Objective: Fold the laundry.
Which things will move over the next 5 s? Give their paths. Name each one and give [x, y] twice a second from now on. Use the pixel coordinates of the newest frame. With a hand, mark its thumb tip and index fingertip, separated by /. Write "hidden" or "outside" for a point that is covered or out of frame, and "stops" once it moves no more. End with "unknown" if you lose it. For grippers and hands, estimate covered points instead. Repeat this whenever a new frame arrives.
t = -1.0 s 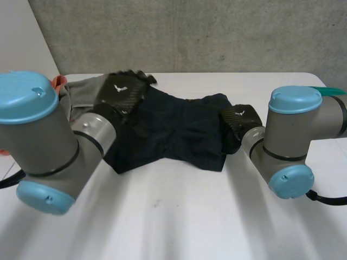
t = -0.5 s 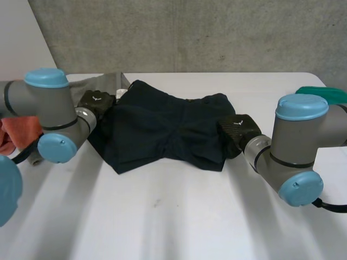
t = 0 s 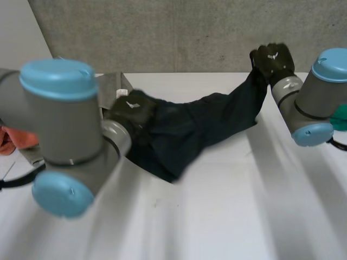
dark navy shorts: [190, 122] [203, 156] [203, 156] [203, 156] [186, 142] [121, 91] [143, 126] [158, 149] [149, 128] [147, 80] [175, 132]
left black-gloved robot hand: [145, 140]/[155, 111] [162, 157]/[188, 111] [129, 143]/[149, 117] [135, 140]/[154, 117] [145, 114]/[156, 101] [155, 29]/[162, 17] [121, 121]/[132, 99] [91, 184]/[104, 155] [80, 128]/[89, 104] outside [123, 68]/[128, 55]
right black-gloved robot hand: [259, 76]/[252, 61] [272, 93]/[266, 47] [273, 148]/[259, 104] [273, 156]/[259, 112] [275, 155]/[260, 111] [272, 156]/[257, 112] [245, 182]/[230, 143] [225, 194]/[210, 160] [233, 144]/[221, 121] outside [245, 86]/[241, 71]

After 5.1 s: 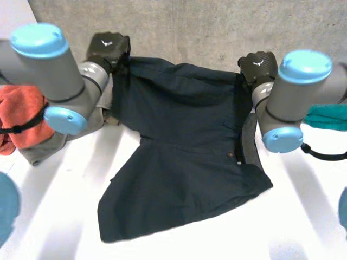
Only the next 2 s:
dark navy shorts: [182, 149] [183, 162] stops
left black-gloved robot hand: [123, 68]/[128, 55] [116, 94]/[129, 40] [108, 226]/[134, 172] [111, 248]/[134, 203] [119, 233]/[134, 207]
right black-gloved robot hand: [245, 86]/[241, 71] [249, 107]/[232, 60] [265, 185]/[241, 149] [265, 196]/[244, 164] [264, 191]/[250, 171]

